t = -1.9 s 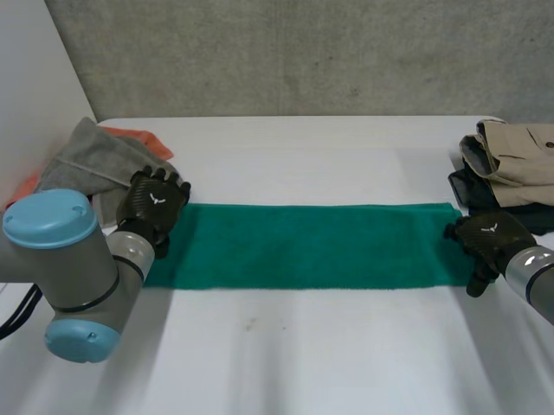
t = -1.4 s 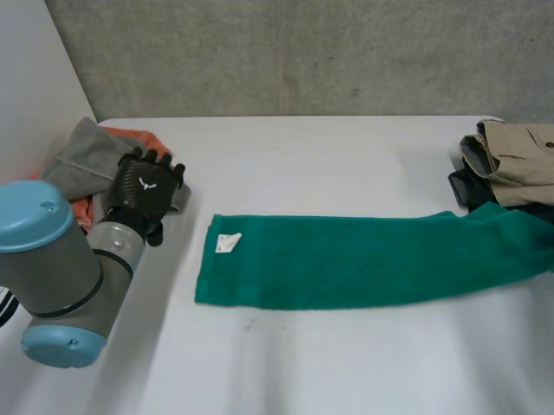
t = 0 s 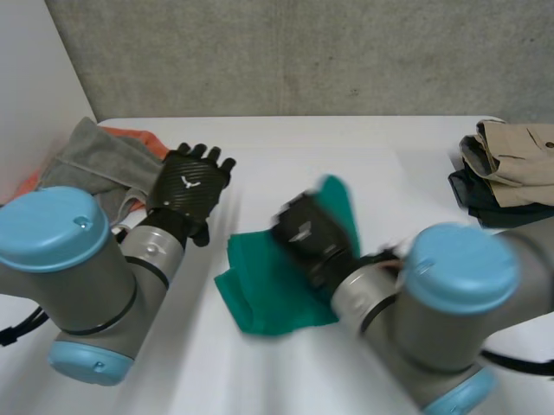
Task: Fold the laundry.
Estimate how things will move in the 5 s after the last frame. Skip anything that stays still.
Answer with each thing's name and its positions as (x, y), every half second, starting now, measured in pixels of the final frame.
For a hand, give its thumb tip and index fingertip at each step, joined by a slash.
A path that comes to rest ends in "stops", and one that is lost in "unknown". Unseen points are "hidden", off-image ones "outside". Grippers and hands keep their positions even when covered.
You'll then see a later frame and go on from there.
green towel: (293, 266) (285, 276) (277, 286) (276, 284) (270, 275) (275, 238) (492, 36) (522, 143) (518, 147) stops
left robot hand: (202, 243)/(231, 161) (227, 286)/(244, 207) (252, 329)/(256, 252) (251, 264)/(277, 180) (253, 257)/(285, 172) (251, 237)/(284, 147) (282, 188)/(319, 81) (296, 223)/(336, 125) (316, 239)/(371, 132) (249, 177)/(285, 70) (125, 182)/(145, 138)
right robot hand: (293, 264)/(274, 232) (311, 284)/(285, 236) (329, 305)/(296, 241) (322, 333)/(279, 259) (314, 310)/(277, 255) (310, 242)/(284, 206) (537, 71)/(530, 35) outside outside (469, 133)/(443, 39) (424, 279)/(380, 200)

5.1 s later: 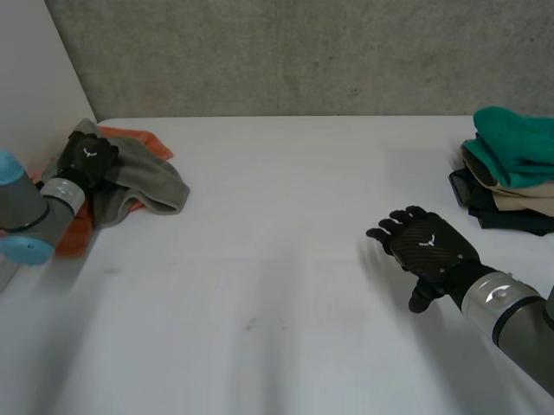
grey towel: (113, 174) (174, 187) (273, 253) (273, 253) (274, 255) (269, 251) (270, 233) (267, 224) (282, 211) (312, 192) (340, 276)
left robot hand: (100, 183)/(117, 151) (170, 159)/(194, 103) (237, 225)/(279, 143) (252, 269)/(294, 198) (300, 254)/(332, 214) (274, 221)/(307, 178) (223, 187)/(250, 135) (190, 177)/(219, 112) (168, 169)/(196, 101) (137, 163)/(158, 104) (197, 239)/(216, 199)
right robot hand: (415, 309)/(368, 233) (426, 287)/(385, 208) (439, 262)/(404, 180) (359, 292)/(357, 212) (354, 316)/(356, 240) (342, 266)/(343, 240) (339, 207)/(332, 168) (345, 231)/(326, 173) (393, 210)/(371, 161) (463, 128)/(443, 93) (417, 256)/(388, 199)

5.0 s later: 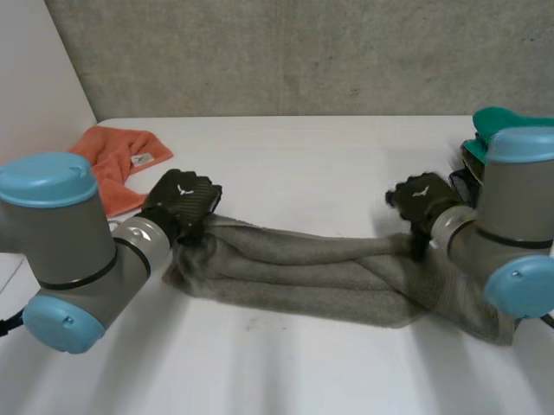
grey towel: (340, 276) (345, 276) (333, 218) (307, 162) (305, 170) (319, 205) (317, 208) (314, 202) (320, 219) (311, 102) (305, 82)
left robot hand: (197, 239)/(216, 199) (191, 246)/(214, 199) (173, 156)/(194, 117) (159, 137)/(175, 99) (160, 186)/(174, 145) (164, 221)/(182, 177) (169, 198)/(184, 160) (167, 202)/(183, 165) (157, 231)/(176, 188) (128, 103)/(141, 83) (129, 92)/(141, 74)
right robot hand: (417, 256)/(388, 199) (460, 283)/(444, 225) (454, 183)/(441, 147) (444, 149)/(430, 118) (434, 205)/(419, 171) (440, 257)/(423, 218) (437, 275)/(421, 234) (456, 248)/(439, 211) (490, 245)/(471, 212) (509, 110)/(496, 93) (489, 88)/(477, 73)

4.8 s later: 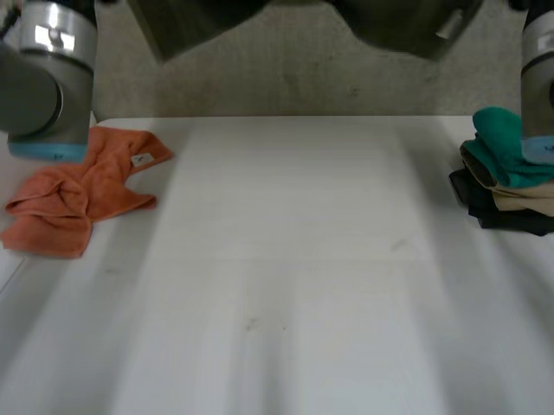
grey towel: (303, 9) (307, 193) (319, 303) (323, 266) (325, 251) (325, 249) (325, 246) (325, 247) (325, 252) (322, 256) (310, 262)
left robot hand: (108, 2)/(117, 0) (161, 227)/(177, 186) (117, 386)/(158, 333) (168, 271)/(192, 225) (190, 227)/(209, 180) (190, 228)/(209, 177) (188, 229)/(207, 173) (191, 233)/(209, 163) (174, 231)/(191, 156) (172, 228)/(190, 150) (229, 238)/(252, 168)
right robot hand: (518, 5)/(509, 0) (447, 212)/(428, 183) (511, 346)/(465, 311) (461, 251)/(438, 217) (460, 231)/(429, 181) (470, 214)/(440, 153) (471, 193)/(456, 136) (492, 269)/(474, 239) (368, 254)/(350, 223) (283, 250)/(261, 210) (351, 290)/(313, 218)

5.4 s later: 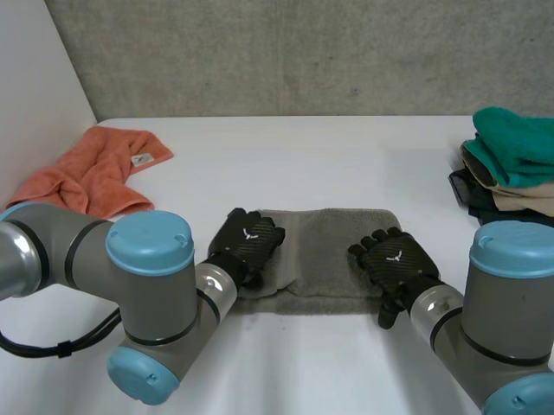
green towel: (516, 149) (516, 149) (516, 149) (516, 149) (516, 149) (516, 149) (516, 149) (516, 149) (516, 149) (516, 149) (514, 162)
grey towel: (310, 262) (302, 263) (294, 263) (289, 264) (277, 263) (270, 263) (270, 262) (269, 260) (288, 218) (481, 68) (531, 118)
left robot hand: (257, 285)/(281, 233) (247, 263)/(268, 208) (238, 241)/(254, 184) (263, 241)/(278, 187) (262, 275)/(277, 225) (233, 280)/(252, 214) (230, 265)/(255, 184) (233, 248)/(262, 160) (235, 232)/(265, 140) (269, 210)/(304, 108) (283, 232)/(323, 134)
right robot hand: (384, 325)/(351, 250) (362, 295)/(333, 215) (340, 265)/(316, 179) (344, 254)/(326, 174) (331, 277)/(312, 206) (324, 276)/(300, 205) (316, 278)/(293, 209) (289, 295)/(269, 228) (303, 224)/(285, 176) outside outside

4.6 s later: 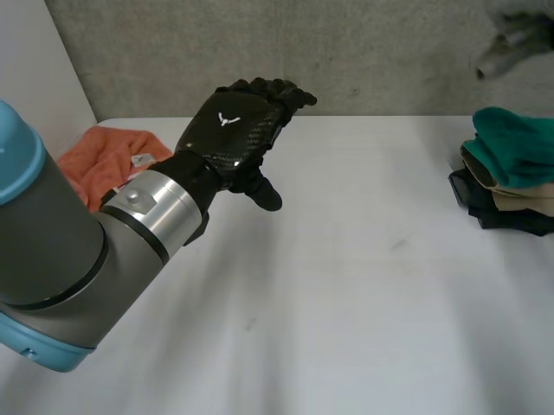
green towel: (516, 149) (513, 165) stops
grey towel: (528, 33) (532, 139) (528, 133) stops
orange towel: (84, 188) (84, 188) (84, 188) (84, 188) (84, 188) (84, 188) (84, 188) (128, 191) (212, 234) (230, 245) (230, 245)
left robot hand: (277, 206)/(314, 101) (285, 239)/(325, 142) (298, 237)/(346, 133) (216, 173)/(243, 69) (78, 210)/(94, 159) (94, 207)/(108, 164) (111, 205)/(123, 169) (211, 176)/(221, 138) (279, 220)/(303, 150) (140, 271)/(162, 205) (123, 285)/(142, 231)
right robot hand: outside outside outside outside (397, 282)/(355, 204) (406, 282)/(367, 204) (415, 283)/(378, 204) (439, 264)/(408, 183) (450, 259)/(421, 178) (386, 333)/(343, 260) (367, 333)/(330, 277)

